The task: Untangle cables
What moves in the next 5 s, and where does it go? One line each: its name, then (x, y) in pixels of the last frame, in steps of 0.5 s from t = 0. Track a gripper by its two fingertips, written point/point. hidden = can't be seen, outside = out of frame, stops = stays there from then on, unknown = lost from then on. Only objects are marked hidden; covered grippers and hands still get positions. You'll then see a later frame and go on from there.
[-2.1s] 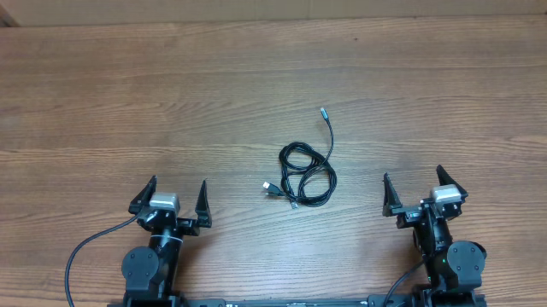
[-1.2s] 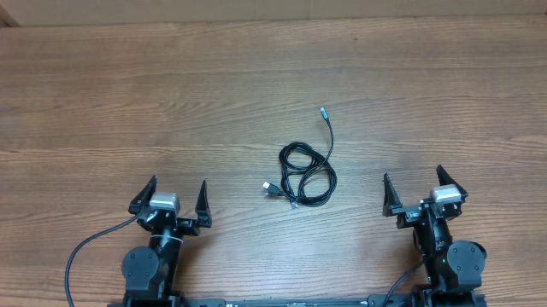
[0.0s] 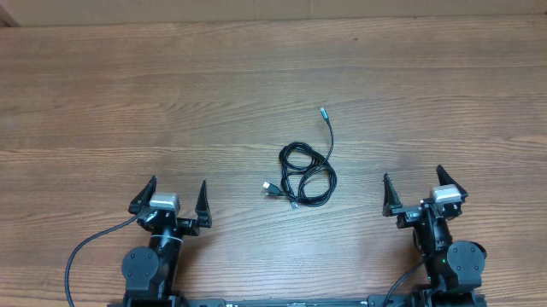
robot's left gripper: (158, 178)/(204, 182) (158, 178)/(204, 182) (158, 178)/(204, 182) (158, 178)/(204, 182) (158, 178)/(204, 182) (158, 186)/(203, 190) (153, 190)/(200, 195) (155, 189)/(201, 193) (162, 192)/(206, 196) (169, 189)/(211, 193) (178, 186)/(218, 190)

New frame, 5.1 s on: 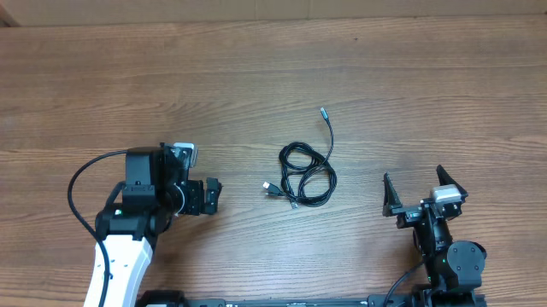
robot's left gripper: (179, 184)/(219, 188) (197, 184)/(234, 193) (232, 166)/(266, 183) (249, 161)/(284, 174) (258, 159)/(293, 174) (245, 158)/(283, 158) (247, 143)/(289, 140) (258, 157)/(297, 154) (261, 161)/(298, 157) (269, 163)/(294, 161) (281, 171)/(299, 169)

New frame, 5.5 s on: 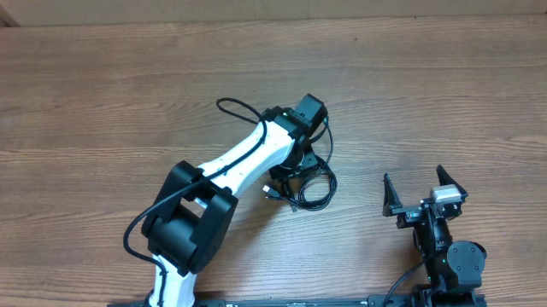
black cable bundle: (307, 177) (308, 180) (309, 183) (312, 180) (321, 149) (317, 144) (319, 148) (320, 153) (321, 157) (323, 164) (321, 173)
robot's left gripper: (287, 177)/(303, 171) (286, 179)/(305, 169) (298, 177)/(298, 177) (302, 170)/(302, 170) (312, 126)/(312, 126) (302, 123)/(302, 123) (307, 124)/(308, 124) (307, 124)/(308, 124) (314, 129)/(314, 129) (314, 138)/(314, 138) (315, 148)/(315, 148)
robot's right gripper: (389, 175)/(436, 168) (389, 175)/(436, 168) (389, 175)/(436, 168) (389, 175)/(436, 168) (389, 175)/(436, 168) (389, 175)/(436, 168) (391, 172)/(440, 164) (401, 181)/(449, 175) (377, 186)/(412, 176) (371, 188)/(398, 182) (372, 186)/(399, 178)

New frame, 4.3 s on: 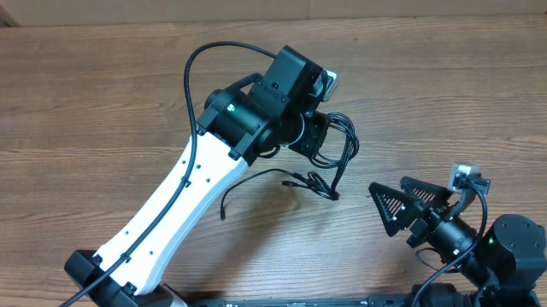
black cable bundle: (323, 160) (323, 169) (318, 178) (330, 183) (341, 187) (346, 186) (344, 180) (337, 173) (339, 176) (351, 188) (353, 189)
robot's left gripper: (316, 133)/(316, 133) (317, 143)/(317, 143) (314, 150)/(315, 150) (335, 160)/(335, 160) (345, 158)/(345, 158) (346, 158)/(346, 158) (325, 150)/(325, 150) (317, 145)/(317, 145) (332, 153)/(332, 153) (342, 165)/(342, 165) (350, 168)/(350, 168)
robot's right gripper: (372, 186)/(401, 180) (372, 186)/(398, 179) (369, 190)/(399, 179) (370, 186)/(397, 174) (377, 178)/(389, 174) (383, 176)/(383, 176) (383, 179)/(383, 179) (371, 181)/(394, 176) (367, 185)/(398, 175) (370, 190)/(400, 177) (380, 185)/(391, 181)

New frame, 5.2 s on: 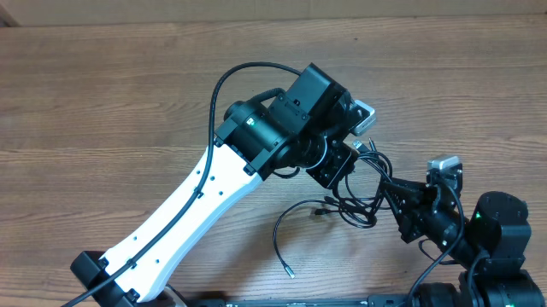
black cable bundle: (354, 190) (351, 190) (349, 187) (349, 182) (347, 179) (323, 169) (321, 163) (329, 153) (337, 148) (344, 151) (342, 161)
robot's left gripper: (350, 168)/(350, 168) (346, 159)/(346, 159) (338, 150)/(338, 150) (332, 144)/(332, 145) (322, 144)/(322, 143) (314, 140)/(315, 140) (314, 138)/(314, 138) (328, 129)/(328, 129) (321, 105)/(321, 105) (334, 121)/(334, 121) (306, 117)/(328, 124)
robot's right gripper: (383, 184)/(388, 182) (386, 183)/(386, 183) (385, 186)/(385, 186) (385, 188)/(385, 188) (385, 187)/(385, 187) (386, 183)/(396, 182) (377, 183)/(411, 179) (380, 185)/(416, 182) (379, 176)/(416, 168) (359, 154)/(386, 138) (362, 146)/(362, 146)

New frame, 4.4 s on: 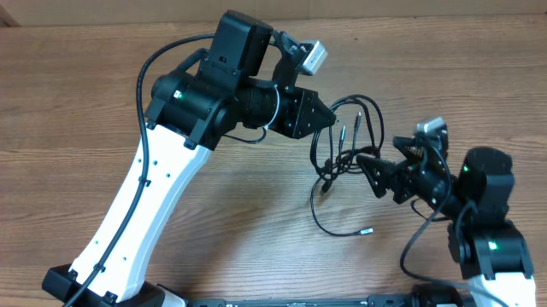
black cable bundle: (344, 149) (342, 159) (342, 168) (345, 167) (341, 166) (339, 171) (340, 175) (333, 174) (320, 169) (323, 163) (326, 159)
robot's left gripper: (333, 118)/(333, 118) (321, 122)/(325, 124) (277, 126)/(319, 146) (322, 155)/(341, 202) (325, 155)/(339, 200) (330, 153)/(343, 197) (343, 177)/(345, 184) (348, 185)/(348, 186) (319, 156)/(319, 156) (319, 148)/(319, 149) (325, 143)/(325, 144)
robot's right gripper: (361, 159)/(394, 142) (363, 146)/(363, 146) (361, 147)/(361, 147) (358, 142)/(358, 142) (351, 135)/(351, 135) (348, 142)/(348, 142) (348, 142)/(348, 142) (348, 141)/(349, 138) (361, 134)/(365, 128) (357, 153)/(360, 136) (358, 153)/(359, 142)

